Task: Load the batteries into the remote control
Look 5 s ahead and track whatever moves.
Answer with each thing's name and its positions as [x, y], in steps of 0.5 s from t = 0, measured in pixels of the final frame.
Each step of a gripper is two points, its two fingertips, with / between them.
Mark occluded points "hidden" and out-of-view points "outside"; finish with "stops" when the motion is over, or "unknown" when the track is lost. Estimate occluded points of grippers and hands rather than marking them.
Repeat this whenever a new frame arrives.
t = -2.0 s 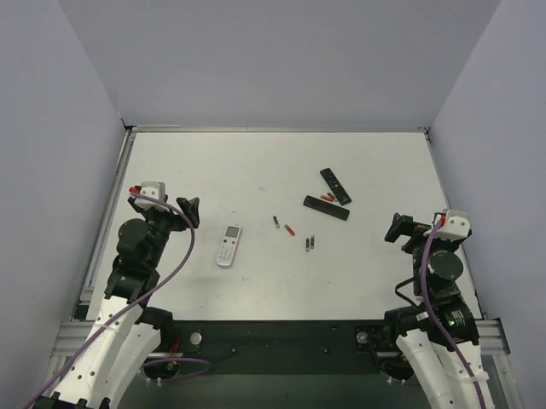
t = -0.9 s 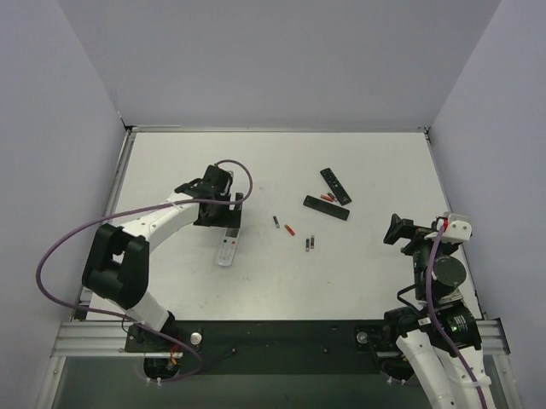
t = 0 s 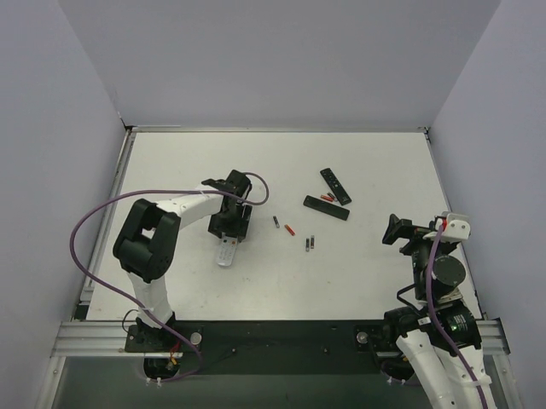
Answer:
white remote control: [229, 245] [232, 249] [246, 229] [256, 215] [260, 206] [264, 199] [267, 203] [268, 214] [269, 215] [267, 217] [260, 227]
white battery cover: hidden hidden hidden [262, 228] [265, 219] [269, 210] [272, 210] hidden hidden hidden hidden
robot's left gripper: [220, 237]/[240, 241] [228, 241]/[243, 243] [244, 221]/[255, 218] [256, 197]/[260, 195] [262, 189]/[263, 190] [265, 190]/[265, 191] [255, 190]/[269, 190] [256, 208]/[272, 203] [263, 210]/[274, 207] [268, 207]/[272, 206] [250, 215]/[255, 213]
robot's right gripper: [392, 214]/[427, 220] [385, 211]/[419, 215] [333, 213]/[358, 210] [282, 222]/[293, 218] [266, 224]/[271, 222] [261, 228]/[261, 226] [266, 228]/[273, 222] [274, 235]/[283, 229] [273, 236]/[283, 230] [271, 238]/[281, 232] [263, 239]/[281, 221]

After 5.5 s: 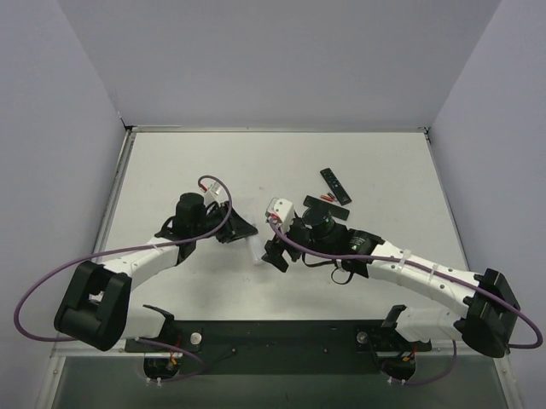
white remote control: [253, 239] [253, 244] [253, 248] [253, 248] [253, 249] [252, 249] [251, 249] [250, 248] [249, 249] stops
white battery cover: [257, 252] [256, 258] [255, 262] hidden hidden hidden hidden hidden hidden [251, 266] [252, 265]
robot's left gripper: [253, 232]/[257, 230] [252, 241]/[257, 239] [255, 241]/[259, 239] [255, 242]/[259, 239] [255, 242]/[259, 239] [255, 242]/[259, 239] [254, 241]/[258, 238] [253, 239]/[257, 237] [249, 241]/[254, 238] [246, 245]/[252, 243] [246, 245]/[251, 242]
robot's right gripper: [263, 256]/[274, 234] [260, 267]/[265, 243] [260, 263]/[263, 246] [258, 264]/[260, 250] [259, 265]/[260, 252] stops

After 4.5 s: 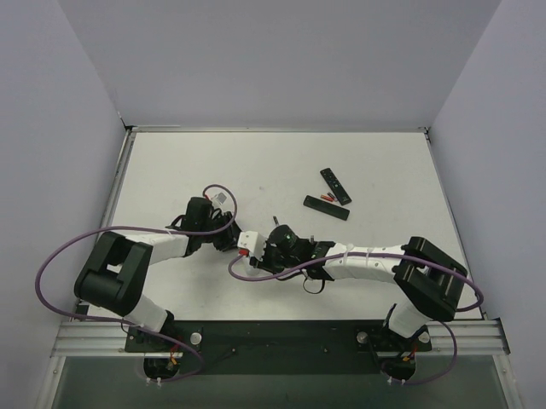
white remote control: [247, 251] [245, 251] [242, 249] [235, 240] [235, 248] [237, 247] [237, 251] stops
white battery cover: [251, 266] [252, 265] hidden [269, 258] stops
robot's left gripper: [246, 245]/[252, 243] [246, 245]/[251, 242] [241, 243]/[247, 240] [232, 233]/[238, 230] [232, 238]/[237, 237] [235, 236]/[240, 235] [234, 242]/[239, 241] stops
robot's right gripper: [258, 262]/[259, 257] [257, 262]/[260, 255] [254, 259]/[261, 247] [274, 238]/[285, 231] [272, 215]/[280, 213] [278, 222]/[281, 221] [274, 223]/[277, 222] [290, 227]/[293, 225] [312, 231]/[316, 230] [312, 236]/[314, 236] [315, 240]/[316, 240]

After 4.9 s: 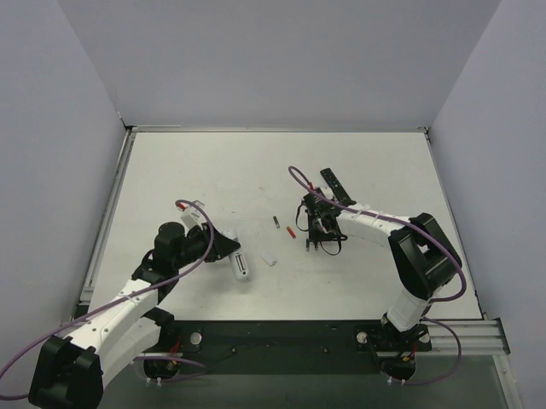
white remote control: [236, 255] [240, 252] [244, 242] [244, 237] [243, 234] [241, 233] stops
black and silver battery: [316, 244] [319, 245] [283, 224] [258, 225] [248, 235] stops
robot's left gripper: [234, 245]/[239, 244] [238, 242]/[243, 242] [244, 232]/[247, 232] [244, 227]/[247, 226] [241, 223]/[244, 222] stops
robot's right gripper: [314, 240]/[316, 240] [317, 241]/[317, 241] [283, 217]/[283, 217] [255, 225]/[256, 225] [248, 233]/[248, 233] stops

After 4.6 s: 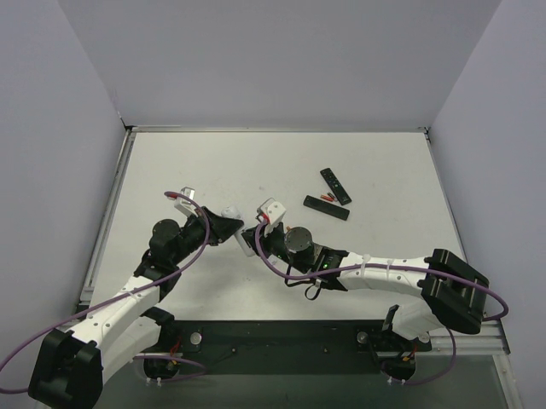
black and silver battery: [245, 238] [246, 238] [246, 239] [248, 239] [249, 239] [250, 239] [250, 239] [251, 241] [252, 243] [253, 244] [254, 247]
robot's left gripper: [238, 222]/[242, 221] [237, 223]/[242, 222] [238, 222]/[242, 221] [239, 220]/[243, 219] [240, 221]/[243, 219] [240, 221]/[242, 219] [239, 221]/[242, 218] [239, 222]/[242, 219] [240, 222]/[244, 221] [247, 224]/[251, 224] [250, 226]/[253, 227]
robot's right gripper: [244, 232]/[245, 231] [247, 231]/[248, 230] [247, 231]/[248, 230] [248, 229]/[249, 229] [247, 228]/[247, 228] [247, 229]/[248, 229] [246, 230]/[247, 228] [243, 236]/[252, 227] [251, 232]/[264, 213] [262, 249]/[265, 230] [257, 246]/[256, 237]

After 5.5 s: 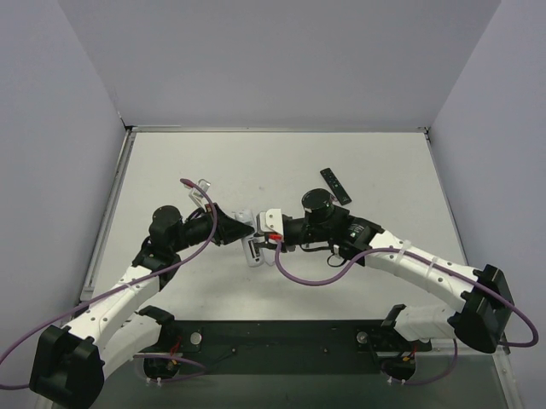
white remote control: [249, 238] [249, 237] [249, 237] [248, 235] [246, 236] [243, 238] [239, 241] [238, 246] [239, 247] [242, 243] [245, 240]
black and silver battery: [255, 249] [255, 248] [255, 248] [254, 246] [253, 247] [249, 248] [245, 252] [244, 255] [245, 256] [248, 253] [251, 249]
robot's left gripper: [250, 227]/[253, 227] [250, 227]/[253, 227] [250, 226]/[253, 225] [248, 223]/[251, 223] [246, 225]/[249, 225] [242, 227]/[246, 227] [239, 232]/[244, 232] [237, 237]/[241, 236] [237, 237]/[242, 237] [240, 237]/[245, 235] [244, 231]/[248, 229]
robot's right gripper: [253, 243]/[253, 238] [253, 242]/[252, 241] [251, 240]/[251, 240] [250, 238]/[250, 237] [252, 245]/[252, 237] [270, 228]/[292, 207] [304, 237]/[327, 235] [304, 249]/[312, 249] [308, 249]/[309, 249] [305, 246]/[305, 246] [281, 241]/[282, 241]

